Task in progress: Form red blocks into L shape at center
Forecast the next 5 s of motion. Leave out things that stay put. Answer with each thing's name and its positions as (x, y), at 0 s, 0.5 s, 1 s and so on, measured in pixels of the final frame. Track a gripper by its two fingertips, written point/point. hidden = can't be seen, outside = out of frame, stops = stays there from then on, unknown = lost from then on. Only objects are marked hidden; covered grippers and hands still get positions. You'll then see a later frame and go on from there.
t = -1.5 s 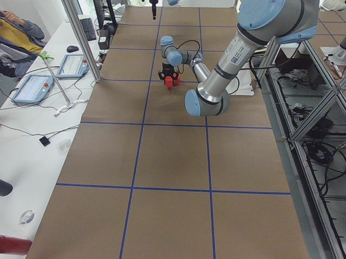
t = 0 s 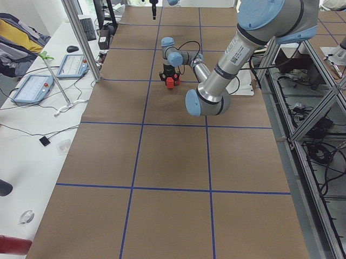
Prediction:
robot's left gripper: (167, 85)/(174, 85) (167, 86)/(174, 86) (167, 85)/(174, 85) (166, 85)/(173, 85) (166, 85)/(173, 85) (165, 85)/(173, 85) (163, 84)/(175, 84) (162, 81)/(174, 81) (159, 78)/(171, 78) (143, 89)/(156, 89) (132, 114)/(146, 110)
robot's right gripper: (155, 20)/(154, 15) (155, 20)/(154, 15) (155, 20)/(154, 15) (155, 20)/(154, 15) (155, 20)/(154, 15) (155, 20)/(154, 15) (155, 20)/(154, 15) (155, 20)/(154, 15) (155, 20)/(154, 15) (156, 17)/(156, 11) (163, 9)/(162, 3)

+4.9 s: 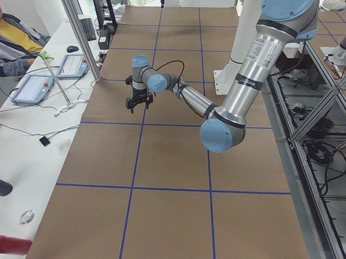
robot's left gripper: (133, 111)/(147, 107) (131, 145)/(143, 135) (145, 189)/(152, 171) (157, 201)/(162, 180) stops
robot's right gripper: (162, 9)/(161, 4) (173, 7)/(172, 2) stops

